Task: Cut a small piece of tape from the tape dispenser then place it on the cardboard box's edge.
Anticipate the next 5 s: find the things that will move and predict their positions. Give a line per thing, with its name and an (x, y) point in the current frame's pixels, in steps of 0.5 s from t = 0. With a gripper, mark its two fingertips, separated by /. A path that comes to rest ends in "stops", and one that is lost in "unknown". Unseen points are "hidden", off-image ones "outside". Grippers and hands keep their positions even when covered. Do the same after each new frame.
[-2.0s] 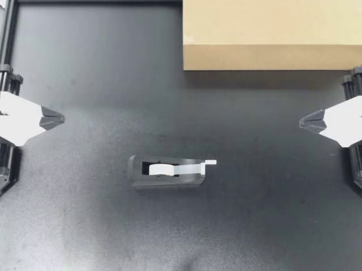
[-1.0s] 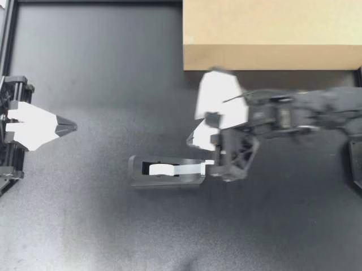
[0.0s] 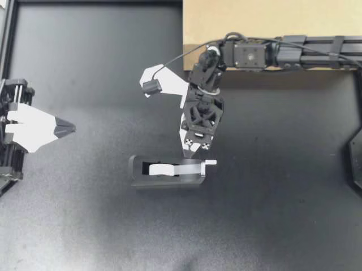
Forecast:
small piece of white tape: (192, 169) (192, 169) (192, 169) (192, 169) (191, 168) (203, 169) (216, 167) (216, 169) (219, 165) (209, 153) (199, 141)
robot's left gripper: (67, 127)/(67, 127) (68, 127)/(68, 127) (67, 126)/(67, 126) (67, 126)/(67, 126) (67, 126)/(67, 126) (68, 126)/(68, 126) (68, 126)/(68, 126) (70, 128)/(70, 128) (81, 122)/(80, 139) (115, 120)/(114, 143) (151, 120)/(151, 143)
robot's right gripper: (191, 157)/(191, 154) (192, 164)/(193, 154) (195, 170)/(197, 160) (194, 176)/(196, 166) (193, 170)/(193, 170) (202, 170)/(202, 170) (216, 168)/(216, 168) (218, 169)/(218, 168) (220, 163)/(220, 163) (217, 133)/(217, 133) (196, 131)/(196, 131)

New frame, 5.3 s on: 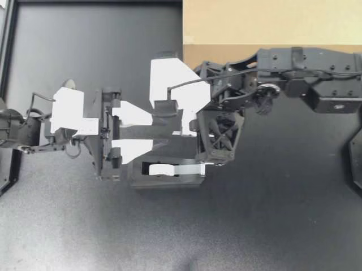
small piece of white tape: (193, 134) (189, 134) (186, 134) (184, 134) (184, 130) (180, 85) (186, 44) (185, 39) (185, 36) (186, 38) (185, 39)
robot's left gripper: (160, 119)/(160, 142) (163, 120)/(164, 141) (166, 130)/(166, 131) (166, 131)/(166, 131) (166, 131)/(166, 132) (168, 85)/(168, 85) (176, 48)/(176, 48) (175, 41)/(175, 41) stops
robot's right gripper: (189, 134)/(189, 134) (183, 134)/(183, 134) (183, 135)/(183, 135) (183, 141)/(183, 129) (187, 137)/(188, 112) (210, 102)/(215, 77) (230, 50)/(233, 41) (212, 40)/(213, 38) (197, 39)/(198, 37) (198, 38)/(199, 36) (192, 36)/(193, 34)

